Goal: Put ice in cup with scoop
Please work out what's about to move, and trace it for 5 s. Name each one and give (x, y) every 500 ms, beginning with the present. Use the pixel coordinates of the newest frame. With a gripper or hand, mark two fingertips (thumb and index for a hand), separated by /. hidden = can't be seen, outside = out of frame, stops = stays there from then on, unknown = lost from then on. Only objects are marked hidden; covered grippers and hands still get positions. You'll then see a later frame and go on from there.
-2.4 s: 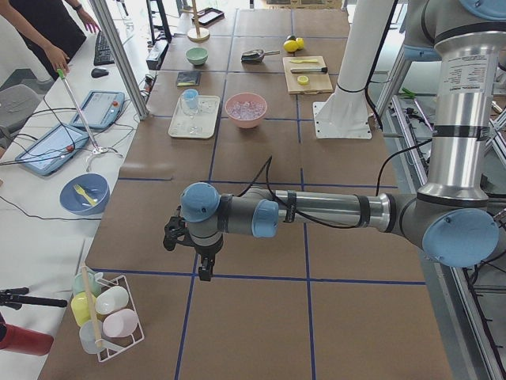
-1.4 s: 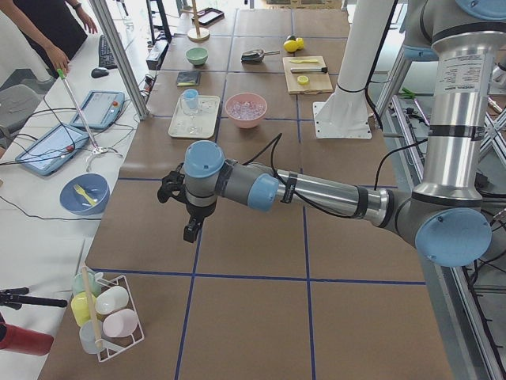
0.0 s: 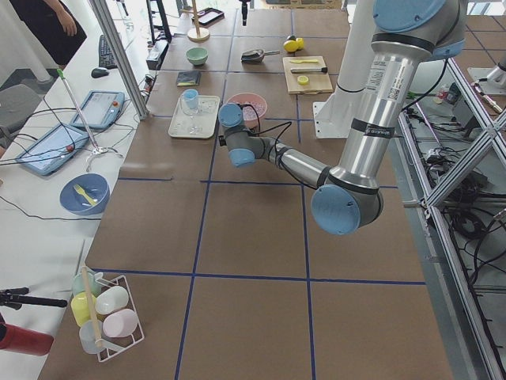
metal ice scoop: (255, 56) (255, 56) (255, 56) (255, 56) (255, 56) (255, 56) (247, 46) (239, 37) (233, 34) (228, 30) (231, 38)
robot's right gripper: (245, 24)/(245, 18) (257, 39)/(257, 32) (265, 51)/(266, 44) (269, 57)/(269, 49) (270, 58)/(270, 53) (270, 57)/(270, 55) (263, 48)/(263, 46) (253, 36)/(252, 34) (246, 32)/(245, 30) (242, 27)/(239, 25) (243, 28)/(240, 27)

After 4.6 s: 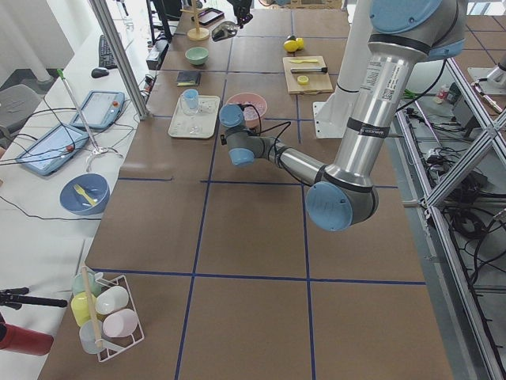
metal ice scoop: (227, 30) (232, 39) (237, 48) (241, 56) (242, 62) (245, 69) (247, 76) (249, 82) (249, 87) (250, 91) (249, 93)
robot's left gripper: (231, 143)/(250, 140) (231, 144)/(250, 140) (233, 141)/(252, 137) (234, 137)/(253, 134) (232, 132)/(251, 129) (234, 130)/(252, 128) (235, 128)/(253, 126) (234, 129)/(253, 127) (234, 132)/(252, 130) (234, 130)/(252, 128) (236, 129)/(254, 127)
robot's right gripper: (241, 27)/(239, 25) (244, 30)/(241, 28) (248, 37)/(245, 36) (251, 42)/(247, 40) (252, 47)/(248, 45) (253, 49)/(249, 49) (253, 54)/(249, 53) (253, 56)/(249, 56) (252, 58)/(248, 58) (253, 62)/(249, 61) (253, 64)/(249, 64)

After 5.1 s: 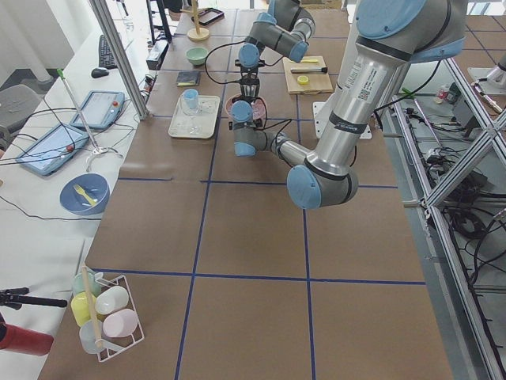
metal ice scoop: (249, 93) (248, 98) (247, 101) (247, 101) (246, 101) (246, 99) (246, 98) (243, 91) (240, 85) (236, 78) (226, 74)
clear ice cubes: hidden hidden hidden hidden hidden hidden (244, 101) (242, 95) (239, 88) (235, 82) (223, 77)
robot's left gripper: (237, 128)/(255, 127) (239, 127)/(257, 125) (239, 127)/(257, 125) (239, 127)/(257, 125) (238, 127)/(256, 125) (238, 126)/(256, 125) (238, 126)/(256, 124) (238, 126)/(256, 124) (237, 127)/(255, 125) (234, 132)/(252, 129) (221, 138)/(240, 133)
robot's right gripper: (253, 64)/(248, 64) (253, 70)/(249, 70) (252, 77)/(248, 77) (250, 82)/(246, 82) (250, 85)/(246, 84) (251, 88)/(247, 88) (252, 89)/(248, 88) (251, 86)/(247, 85) (249, 82)/(246, 82) (245, 71)/(241, 71) (236, 59)/(233, 58)

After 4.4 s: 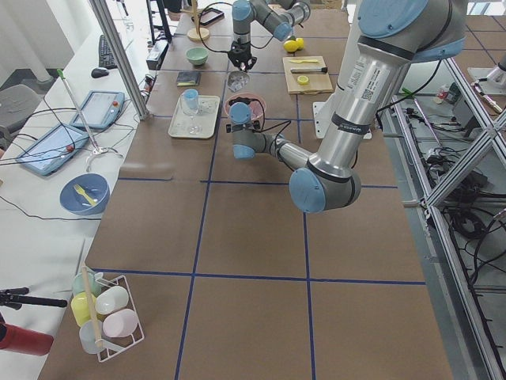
metal ice scoop: (238, 79) (227, 75) (217, 71) (208, 68) (207, 70) (206, 73) (205, 74) (203, 74) (202, 74) stops
clear ice cubes: (236, 82) (225, 78) (214, 73) (204, 70) (203, 73) (202, 75) (201, 77) (199, 77) (198, 78) (196, 78) (193, 78)
robot's left gripper: (234, 131)/(253, 129) (224, 136)/(243, 132) (202, 153)/(221, 145) (177, 169)/(195, 157) (177, 178)/(194, 164) (179, 182)/(196, 167) stops
robot's right gripper: (246, 74)/(242, 73) (237, 60)/(234, 59) (231, 59)/(228, 58) (226, 64)/(224, 61) (221, 64)/(219, 62) (221, 65)/(219, 63) (226, 68)/(225, 66) (225, 70)/(224, 67) (223, 66)/(222, 63) (220, 60)/(218, 58) (219, 58)/(217, 55)

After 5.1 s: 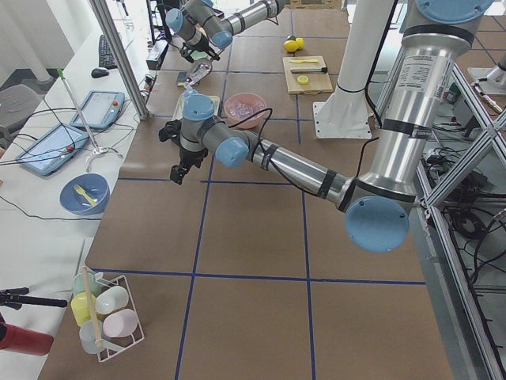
metal ice scoop: (200, 71) (201, 71) (203, 70) (204, 69) (203, 68) (204, 64) (208, 53) (214, 44) (224, 38) (234, 32) (244, 39)
clear ice cubes: (193, 78) hidden hidden hidden hidden hidden hidden (190, 100) stops
robot's left gripper: (179, 182)/(196, 167) (179, 183)/(196, 168) (179, 183)/(196, 168) (179, 183)/(196, 168) (179, 182)/(196, 167) (179, 183)/(196, 169) (183, 193)/(198, 177) (198, 231)/(209, 210) (212, 259)/(222, 234) (216, 267)/(224, 241) (215, 266)/(223, 240)
robot's right gripper: (219, 57)/(217, 55) (221, 57)/(218, 55) (222, 56)/(220, 54) (222, 55)/(220, 52) (222, 54)/(220, 52) (223, 52)/(220, 50) (227, 47)/(226, 44) (236, 37)/(235, 34) (247, 31)/(246, 29) (251, 34)/(251, 32) (262, 41)/(262, 39)

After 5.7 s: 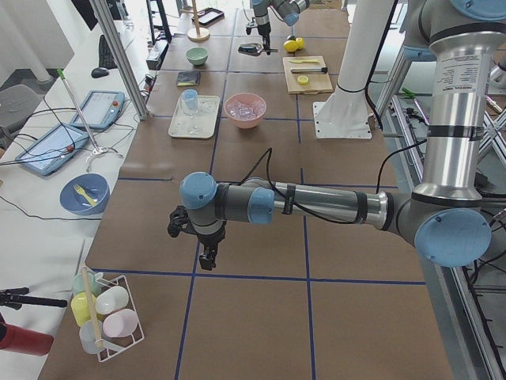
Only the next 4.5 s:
hand on the left: outside outside outside (20, 40)/(19, 46) (29, 48)/(28, 54) (39, 55)/(38, 62) (40, 54)/(40, 60) (42, 52)/(42, 59) stops
hand on the right: outside outside outside (76, 7)/(81, 9) (68, 6)/(73, 8) (61, 5)/(65, 7) (72, 9)/(76, 12) (83, 12)/(87, 16) (89, 17)/(94, 21) (91, 21)/(96, 24)
robot's left gripper: (213, 265)/(221, 239) (212, 264)/(221, 238) (210, 263)/(219, 237) (209, 263)/(218, 237) (209, 263)/(219, 237) (210, 264)/(220, 238) (211, 265)/(220, 239) (215, 276)/(222, 248) (216, 281)/(222, 252) (215, 282)/(220, 253)
robot's right gripper: (269, 53)/(269, 51) (271, 56)/(271, 54) (271, 59)/(272, 54) (260, 50)/(261, 43) (251, 27)/(249, 20) (253, 10)/(249, 3) (253, 5)/outside (252, 0)/outside stops

